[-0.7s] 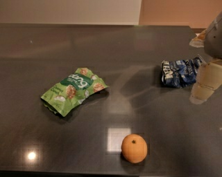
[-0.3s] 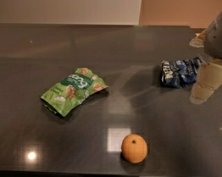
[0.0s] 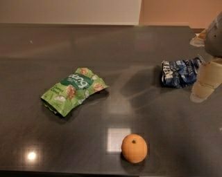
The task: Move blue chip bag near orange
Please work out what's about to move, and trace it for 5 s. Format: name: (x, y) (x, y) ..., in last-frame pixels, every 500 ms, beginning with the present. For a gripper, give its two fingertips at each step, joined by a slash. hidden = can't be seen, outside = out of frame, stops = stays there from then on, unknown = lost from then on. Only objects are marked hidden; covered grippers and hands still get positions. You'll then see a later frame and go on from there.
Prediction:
blue chip bag: (184, 72) (184, 72) (184, 72) (184, 72) (184, 72) (184, 72) (185, 73) (184, 73) (181, 71) (178, 69) (175, 74)
robot gripper: (196, 100)/(192, 43) (194, 92)/(192, 42) (193, 88)/(193, 42) (194, 86)/(194, 43) (193, 85)/(191, 47) (192, 84)/(190, 49) (190, 86)/(187, 54) (187, 86)/(185, 61) (185, 82)/(186, 66) (182, 80)/(183, 66) (180, 84)/(178, 69)

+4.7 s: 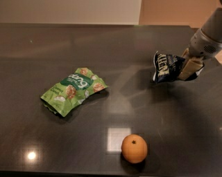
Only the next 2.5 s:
blue chip bag: (177, 68) (174, 77) (171, 85) (170, 96) (170, 106) (171, 112)
robot gripper: (181, 78)/(180, 65) (179, 87)/(177, 72) (177, 96)/(174, 79) (177, 105)/(172, 87) (178, 114)/(172, 96) (179, 120)/(172, 101)

